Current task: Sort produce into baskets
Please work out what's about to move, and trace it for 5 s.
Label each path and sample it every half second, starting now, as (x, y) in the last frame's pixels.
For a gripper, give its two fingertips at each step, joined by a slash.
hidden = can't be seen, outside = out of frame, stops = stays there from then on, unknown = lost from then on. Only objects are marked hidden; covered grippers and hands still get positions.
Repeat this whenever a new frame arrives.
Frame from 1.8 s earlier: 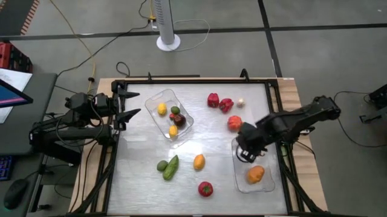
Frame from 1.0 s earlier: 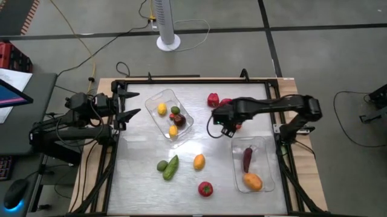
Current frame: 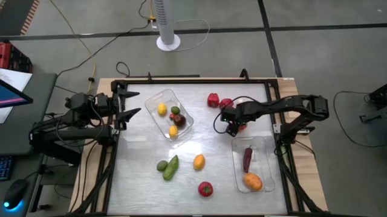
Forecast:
orange-red tomato: (240, 125) (245, 135) (251, 145) hidden (258, 115) (263, 115) (268, 114) stops
potato: (253, 181) (254, 184) (255, 186) (261, 204) (261, 201) (261, 191) (260, 181) (259, 180) stops
dark red chili pepper: (247, 159) (247, 163) (247, 167) (253, 180) (253, 180) (253, 172) (253, 164) stops
clear plastic basket: (253, 164) (255, 169) (258, 174) (262, 186) (262, 186) (262, 177) (262, 168) stops
robot's right gripper: (232, 128)/(240, 117) (232, 126)/(239, 115) (241, 149)/(250, 137) (243, 146)/(250, 134) (245, 163)/(253, 151) (254, 167)/(264, 157) (253, 155)/(263, 146) (251, 133)/(259, 123) (260, 120)/(266, 108) (266, 118)/(271, 104) (270, 119)/(271, 104)

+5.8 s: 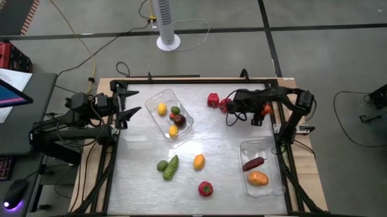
orange-red tomato: (264, 109) (259, 126) (254, 142) (252, 152) stops
red bell pepper: (226, 105) (226, 105) (226, 105) (226, 105) hidden hidden (226, 105) (226, 105) (225, 105) (230, 115) (236, 128)
robot's right gripper: (266, 114)/(267, 104) (251, 135)/(257, 126) (264, 156)/(273, 148) (257, 153)/(270, 143) (229, 118)/(237, 104) (221, 112)/(222, 102) (221, 112)/(222, 104) (220, 110)/(221, 103) (222, 106)/(222, 104) (222, 105)/(222, 104) (231, 135)/(231, 133)

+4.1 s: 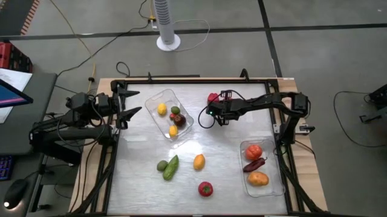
red bell pepper: (225, 105) (232, 118) (238, 132) (243, 145) (249, 159) (252, 166) stops
robot's right gripper: (222, 106)/(222, 104) (222, 108)/(222, 107) (236, 145)/(236, 143) (247, 150)/(250, 145) (219, 158)/(222, 149) (203, 167)/(203, 157) (199, 169)/(197, 157) (196, 168)/(194, 155) (201, 167)/(196, 153) (202, 164)/(198, 154) (184, 138)/(183, 127)

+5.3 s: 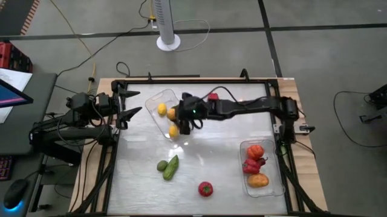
orange mango: (174, 113) (175, 129) (175, 131) stops
green avocado: (162, 166) (162, 166) (162, 166) (162, 166) hidden hidden hidden (164, 132) (169, 123) (170, 126) (170, 127)
yellow lemon: (173, 131) (170, 127) (167, 124) (167, 124) (167, 124) (167, 124) (167, 124) (167, 124) (167, 124) (165, 121) (164, 121)
robot's left gripper: (140, 93)/(142, 106) (144, 95)/(146, 108) (172, 126)/(171, 138) (171, 153)/(170, 165) (162, 158)/(163, 169) (162, 158)/(163, 168) (162, 158)/(162, 165) (162, 137)/(164, 144) (164, 115)/(169, 124) (171, 148)/(172, 160) (172, 160)/(174, 170)
robot's right gripper: (171, 121)/(172, 110) (183, 121)/(185, 106) (205, 102)/(209, 89) (212, 102)/(217, 88) stops

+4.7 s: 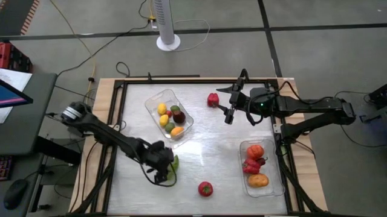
green cucumber: (171, 168) (174, 166) (175, 165) (173, 164) (172, 163) (171, 163) (170, 161) (173, 160) (193, 156) (216, 153) (238, 150)
robot's left gripper: (169, 159)/(170, 170) (172, 159)/(175, 169) (173, 161)/(174, 167) (174, 159)/(174, 160) (177, 155)/(176, 165) (176, 156)/(175, 167) (175, 155)/(173, 165) (175, 158)/(174, 162) (197, 152)/(196, 158) (225, 147)/(224, 153) (247, 147)/(246, 153)
robot's right gripper: (212, 103)/(217, 90) (212, 103)/(217, 90) (212, 103)/(217, 90) (212, 103)/(217, 90) (212, 103)/(217, 90) (212, 103)/(217, 90) (212, 103)/(217, 90) (212, 103)/(217, 90) (216, 102)/(221, 88) (227, 102)/(232, 89) (231, 104)/(235, 90)

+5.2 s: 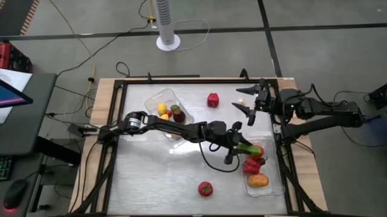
potato: (258, 180) (258, 180) (258, 180) (259, 181) (264, 186) stops
red bell pepper: (252, 166) (252, 166) (252, 166) (252, 168) (252, 177) stops
green cucumber: (247, 149) (250, 145) (249, 151) (246, 157) stops
robot's left gripper: (252, 146)/(251, 152) (255, 141)/(254, 148) (253, 145)/(251, 154) (253, 140)/(251, 153) (234, 139)/(229, 151) (200, 118)/(201, 131) (166, 96)/(171, 110) (147, 96)/(151, 110) stops
robot's right gripper: (232, 103)/(236, 90) (235, 103)/(239, 89) (235, 102)/(239, 89) (235, 103)/(239, 89) (234, 103)/(239, 90) (218, 94)/(225, 83) (206, 92)/(213, 84) (204, 96)/(211, 88) (204, 104)/(212, 95) (208, 105)/(214, 97) (204, 106)/(210, 97)

